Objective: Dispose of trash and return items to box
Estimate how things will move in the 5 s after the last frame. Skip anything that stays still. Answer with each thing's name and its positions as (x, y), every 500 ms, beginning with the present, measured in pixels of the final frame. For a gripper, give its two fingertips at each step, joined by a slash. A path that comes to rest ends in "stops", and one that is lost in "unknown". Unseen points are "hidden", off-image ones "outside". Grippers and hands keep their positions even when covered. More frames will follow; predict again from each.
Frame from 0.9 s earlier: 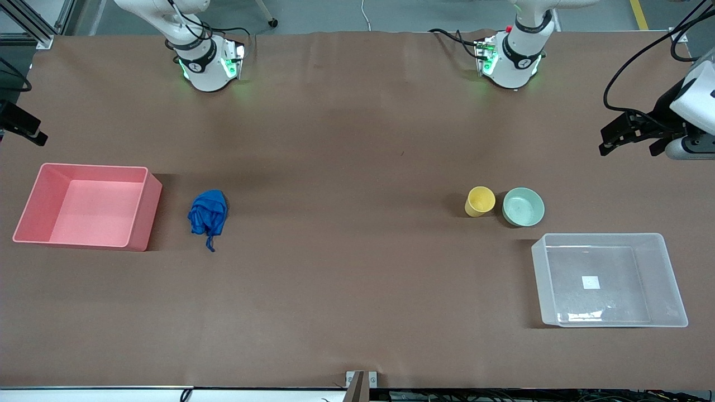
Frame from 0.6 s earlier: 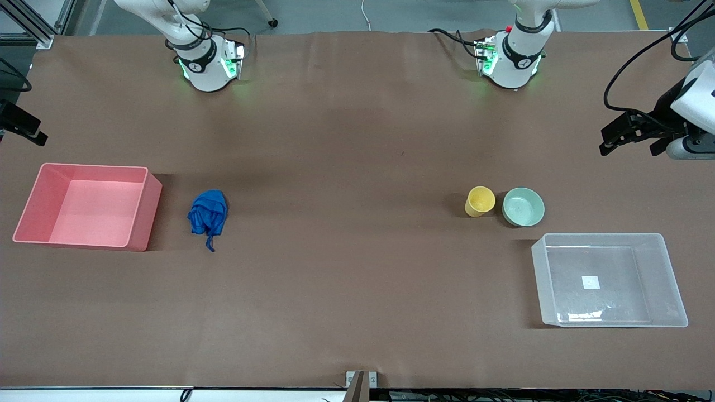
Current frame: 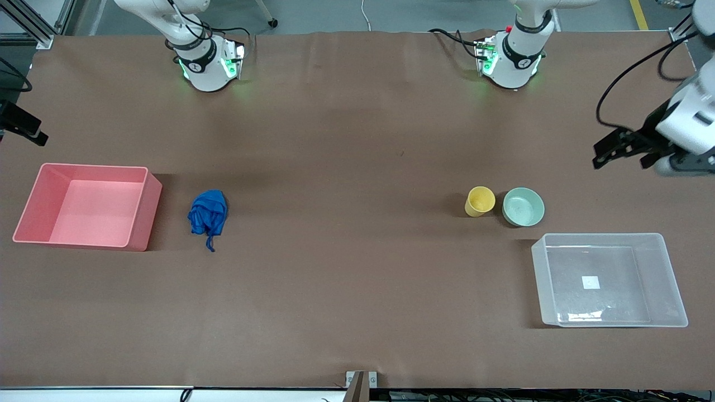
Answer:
crumpled blue cloth: (208, 214) (208, 214) (208, 214) (208, 214) (208, 214) (147, 206) (89, 199) (97, 204) (105, 208) stops
mint green bowl: (523, 207) (523, 207) (523, 207) (521, 208) (520, 209) (545, 220) (571, 232) (575, 250) (578, 268) (580, 278) (580, 278)
robot's left gripper: (597, 165)/(640, 165) (554, 199)/(588, 199) (531, 212)/(560, 212) (522, 214)/(545, 214) (532, 213)/(535, 213) (556, 203)/(557, 203) (592, 239)/(593, 239) (606, 276)/(607, 276) (598, 279)/(600, 279) (611, 282)/(636, 282) (571, 230)/(606, 235)
robot's right gripper: outside/(43, 141) (58, 159)/(102, 161) (153, 212)/(187, 211) (185, 223)/(213, 221) (198, 221)/(208, 220) (174, 214)/(179, 214) (76, 209)/(82, 209) (92, 215)/(97, 214) (86, 219)/(107, 216) (52, 213)/(91, 214) (39, 171)/(81, 180)

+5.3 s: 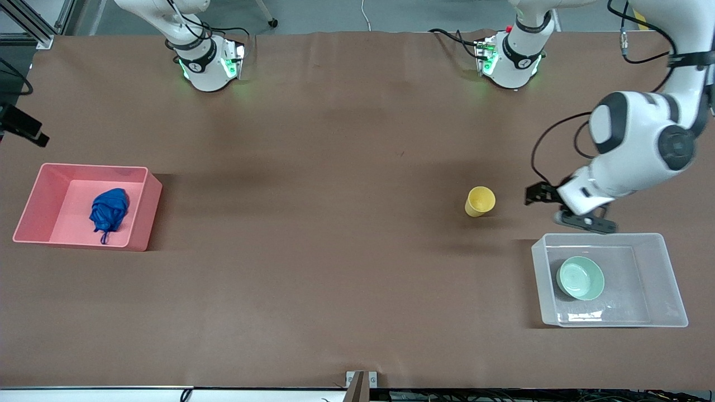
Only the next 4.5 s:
yellow cup: (479, 201) (479, 201) (479, 201) (489, 206) (523, 224) (571, 255) (582, 270) (584, 276) stops
robot's left gripper: (526, 202)/(558, 210) (488, 194)/(516, 203) (477, 201)/(493, 207) (488, 207)/(489, 207) (531, 228)/(533, 229) (595, 261)/(596, 261) (594, 275)/(595, 275) (593, 281)/(608, 282) (631, 270)/(673, 272) (641, 174)/(691, 178)

